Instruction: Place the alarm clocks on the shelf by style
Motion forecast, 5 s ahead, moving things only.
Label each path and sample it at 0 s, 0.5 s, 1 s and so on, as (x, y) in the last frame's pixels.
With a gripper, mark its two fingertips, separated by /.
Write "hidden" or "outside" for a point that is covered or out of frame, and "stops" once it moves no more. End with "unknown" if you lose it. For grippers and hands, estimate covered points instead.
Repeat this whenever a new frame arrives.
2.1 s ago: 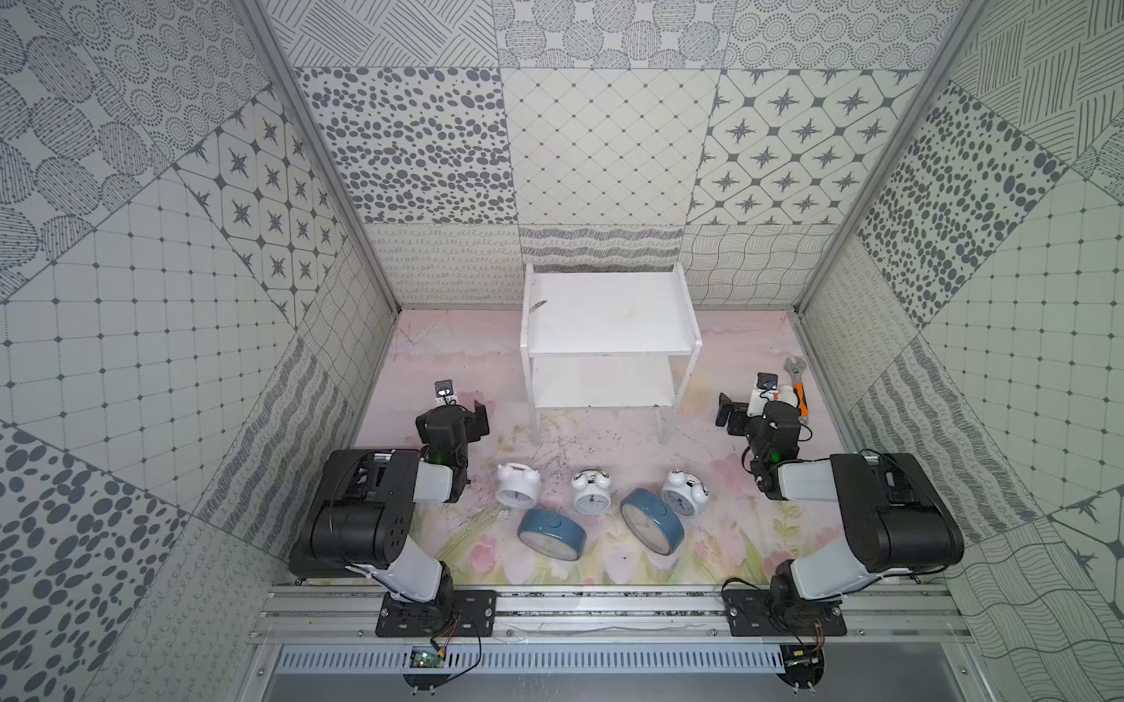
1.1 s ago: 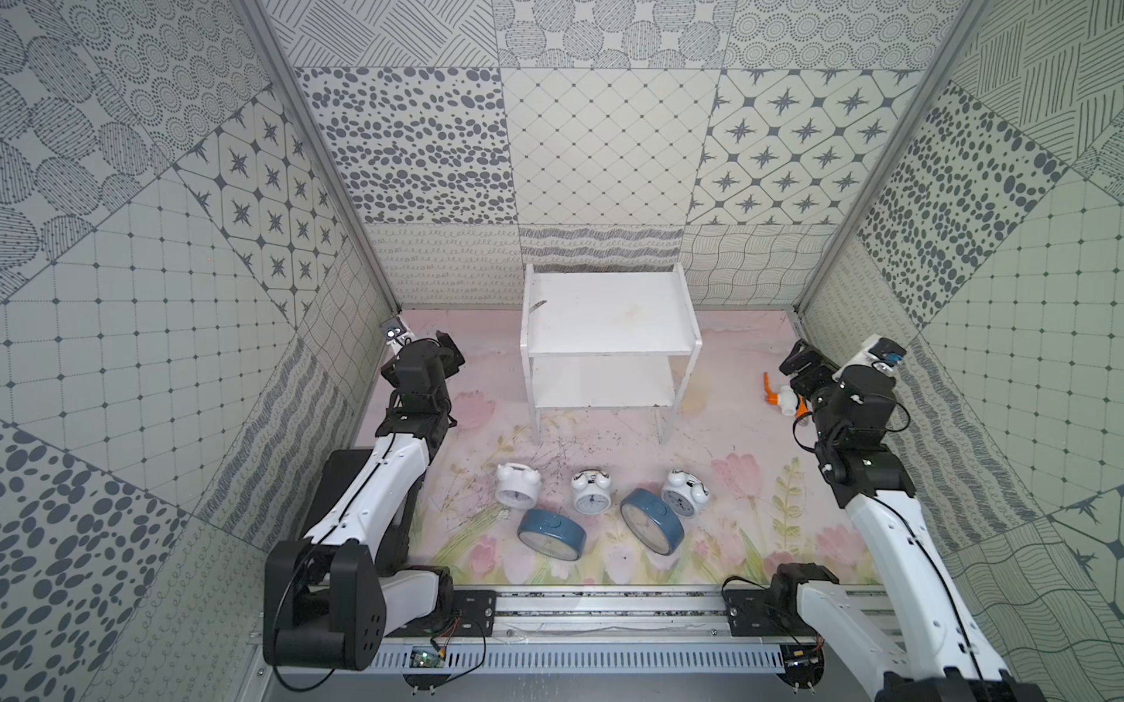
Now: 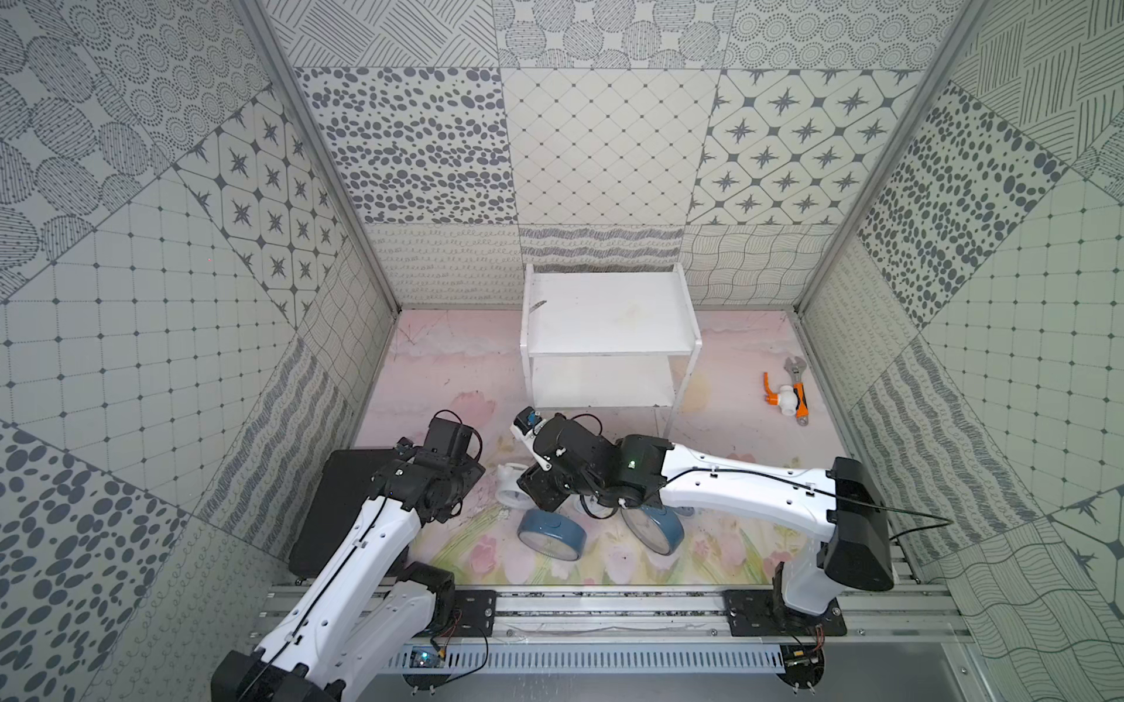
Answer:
white twin-bell alarm clock with lavender face: (516, 486) (516, 486) (516, 486) (516, 486) (516, 488) (517, 490) (536, 476) (581, 441) (590, 462) (591, 448) (591, 434)
robot's left gripper: (447, 498)/(471, 469) (447, 511)/(469, 483) (447, 514)/(468, 486) (447, 517)/(467, 489) (447, 518)/(467, 491) (447, 517)/(467, 490) (438, 489)/(461, 460) (487, 432)/(508, 408) (565, 416)/(571, 408) (582, 434)/(584, 432) (584, 431)/(585, 430)
robot's right gripper: (519, 482)/(539, 464) (512, 477)/(529, 460) (506, 472)/(521, 457) (507, 472)/(520, 459) (509, 472)/(520, 462) (513, 471)/(518, 466) (520, 455)/(523, 452) (602, 416)/(604, 415) (615, 425)/(616, 425) (616, 410)/(616, 410) (615, 404)/(615, 404)

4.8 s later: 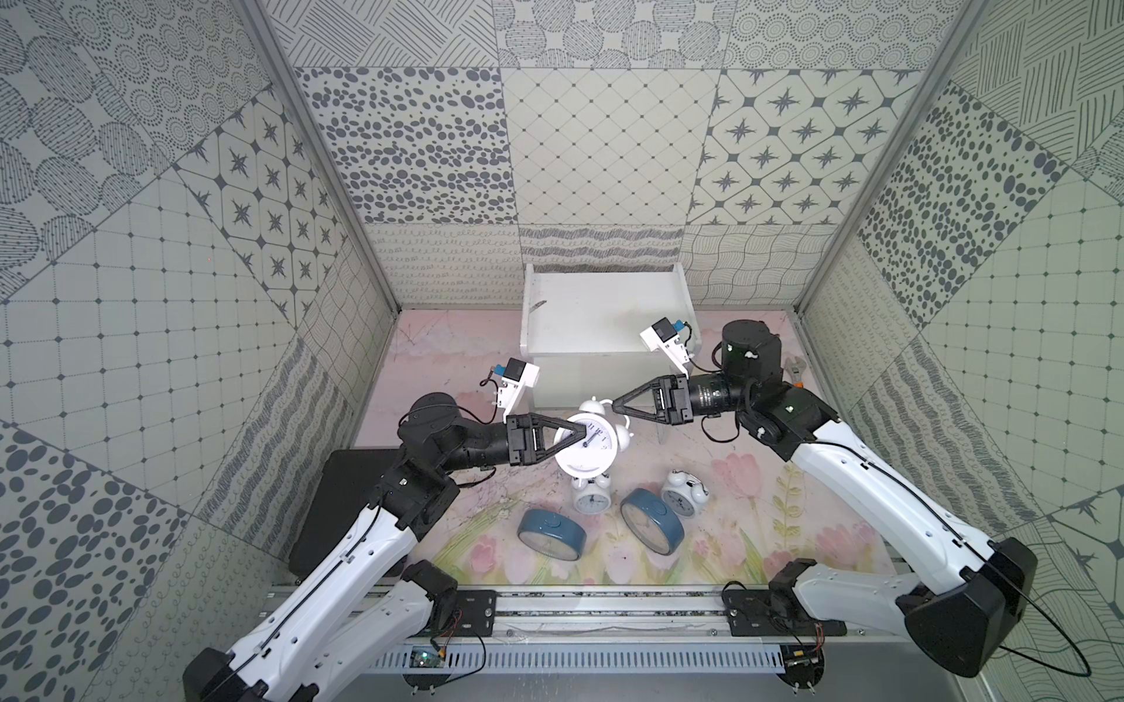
white twin-bell alarm clock with lavender face: (592, 441) (589, 425) (583, 409) (581, 402) (582, 399) (601, 393) (602, 402) (609, 401) (617, 402) (622, 389) (622, 355)
robot's left gripper: (583, 434)/(585, 433) (583, 426)/(585, 423) (575, 408)/(576, 403) (571, 401)/(571, 395) (572, 400)/(572, 391) (577, 401)/(578, 396) (578, 411)/(580, 409) (583, 408)/(586, 407) (592, 404)/(595, 405) (592, 404)/(595, 405) (537, 375)/(556, 368)
robot's right gripper: (615, 406)/(615, 406) (614, 392)/(621, 394) (610, 412)/(619, 415) (592, 410)/(599, 412) (591, 409)/(596, 410) (618, 397)/(620, 396) (619, 405)/(621, 404) (628, 412)/(630, 408) (637, 413)/(636, 411) (637, 410)/(636, 408) (639, 370)/(644, 362)

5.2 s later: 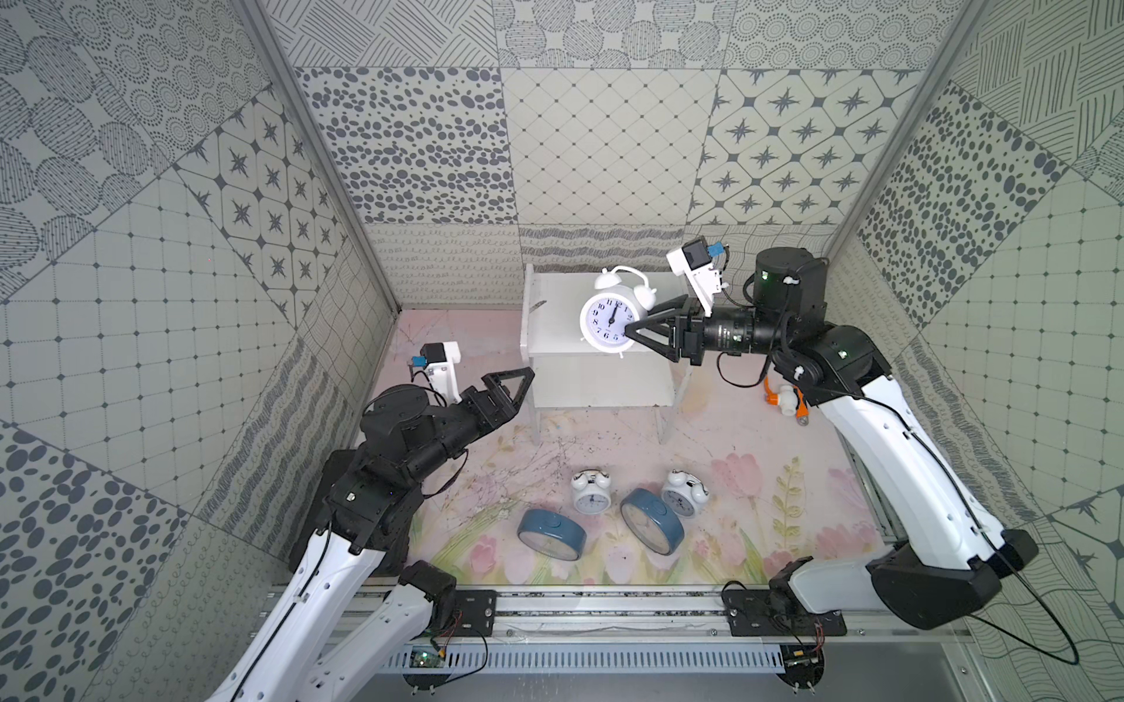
white twin-bell alarm clock with lavender face: (615, 314) (565, 254) (560, 277) stops
robot's left gripper: (509, 389)/(532, 373) (499, 429)/(524, 408) (505, 434)/(529, 414) (509, 434)/(532, 415) (512, 430)/(535, 412) (513, 431)/(536, 412) (513, 431)/(536, 413) (525, 439)/(548, 423) (552, 455)/(581, 445) (550, 443)/(581, 432) (559, 437)/(588, 427)
robot's right gripper: (626, 331)/(633, 320) (577, 272)/(585, 258) (569, 294)/(578, 279) (562, 299)/(573, 284) (561, 302)/(579, 277) (569, 298)/(589, 274) (573, 299)/(594, 276) (638, 290)/(673, 270) (708, 465)/(733, 463) (687, 479)/(710, 478) (686, 478)/(699, 477)

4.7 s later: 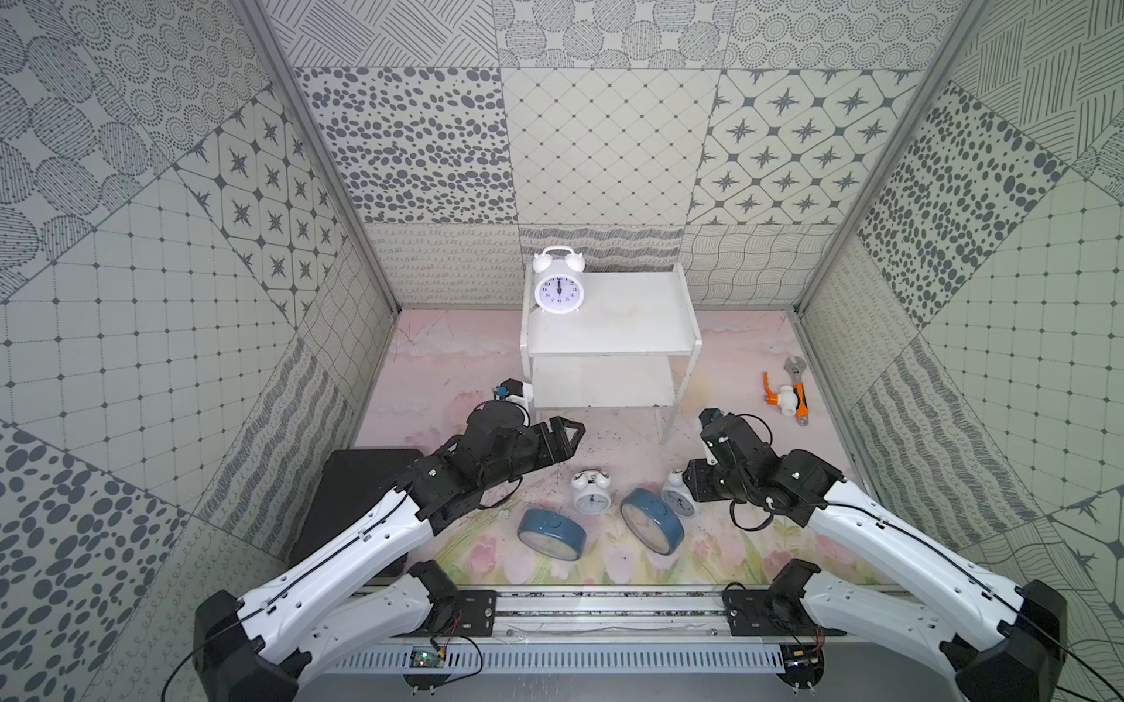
white twin-bell alarm clock with metal handle: (683, 495) (681, 493) (683, 491) (700, 469) (692, 452) (644, 465) (619, 465) (617, 449) (615, 432) (611, 429) (608, 419)
robot's left gripper: (553, 440)/(583, 429) (563, 437)/(590, 427) (564, 436)/(590, 427) (563, 433)/(590, 424) (569, 429)/(598, 420) (593, 429)/(620, 428) (620, 426)/(632, 434) (615, 418)/(623, 428) (613, 428)/(619, 434) (606, 439)/(611, 441) (604, 431)/(608, 428)
robot's right gripper: (684, 477)/(701, 476) (688, 479)/(699, 479) (694, 479)/(699, 479) (707, 473)/(710, 473) (714, 431)/(717, 430) (663, 458)/(665, 457) (639, 440)/(640, 440) (639, 432)/(639, 432) (637, 417)/(636, 417) (635, 408)/(635, 408) (630, 397)/(641, 396)

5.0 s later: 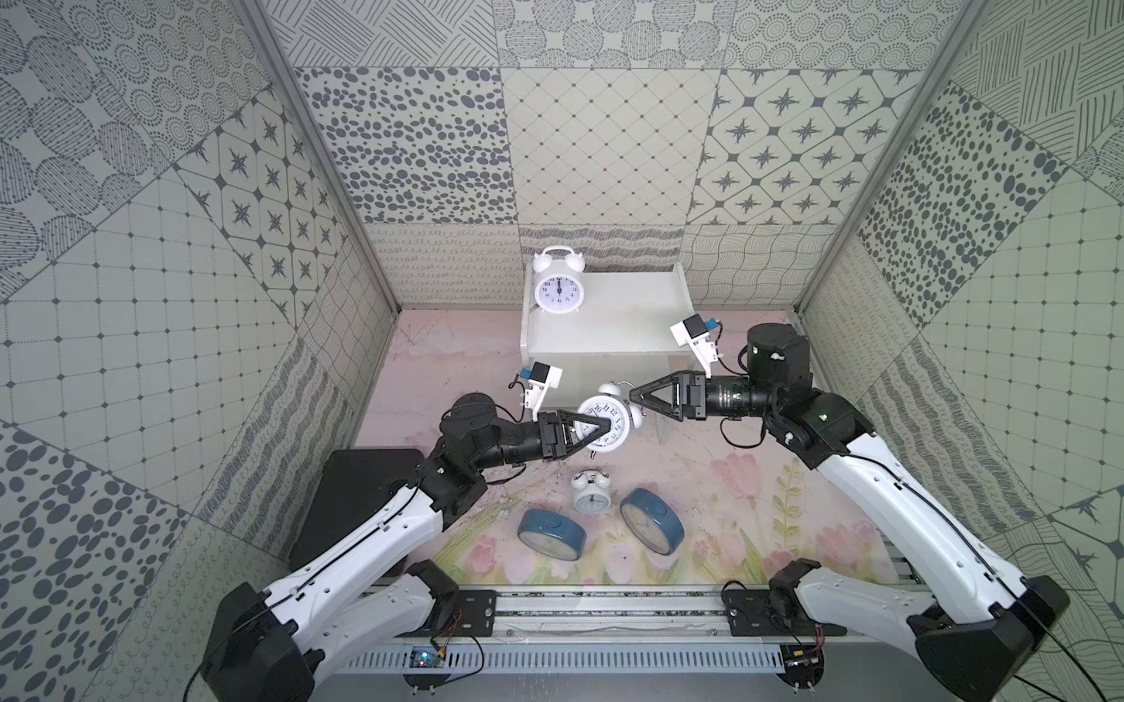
white twin-bell alarm clock with metal handle: (608, 419) (596, 402) (590, 393) (590, 392) (597, 396) (616, 394) (619, 395) (618, 395) (618, 393) (614, 399) (608, 393)
robot's left gripper: (604, 431)/(608, 428) (594, 410)/(597, 405) (591, 405)/(592, 399) (592, 405)/(593, 398) (591, 403)/(594, 392) (590, 410)/(595, 409) (596, 424)/(602, 425) (600, 430)/(603, 430) (599, 424)/(606, 425) (596, 416)/(601, 416) (596, 415)/(600, 412)
robot's right gripper: (630, 397)/(641, 396) (614, 415)/(630, 416) (605, 404)/(613, 405) (600, 406)/(605, 407) (602, 410)/(608, 411) (636, 403)/(638, 403) (635, 407)/(637, 407) (635, 408)/(637, 408) (633, 405)/(634, 405) stops

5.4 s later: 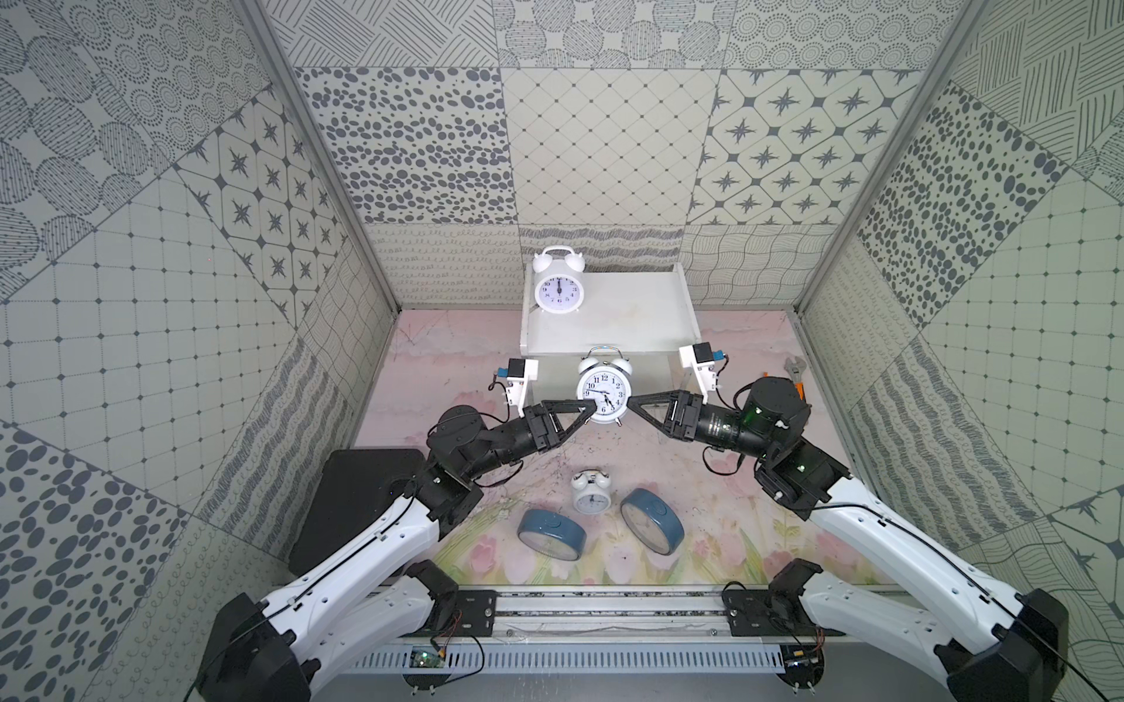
white twin-bell alarm clock with metal handle: (604, 388) (604, 389) (604, 390) (605, 391) (608, 390) (609, 397) (611, 404) (611, 409) (611, 409) (617, 402) (639, 356)
robot's left gripper: (591, 410)/(595, 406) (593, 409)/(595, 404) (587, 404)/(591, 399) (584, 400)/(588, 398) (586, 398)/(590, 396) (588, 401)/(592, 399) (589, 410)/(592, 408) (589, 414)/(592, 413) (589, 414)/(592, 413) (590, 411)/(594, 411) (568, 391)/(580, 393)
robot's right gripper: (628, 403)/(630, 406) (618, 400)/(621, 404) (618, 403)/(620, 406) (620, 406)/(622, 409) (635, 407)/(636, 400) (636, 408)/(636, 402) (635, 409)/(641, 405) (634, 403)/(635, 401) (632, 414)/(632, 412) (634, 417)/(634, 414) (660, 362)/(663, 354)

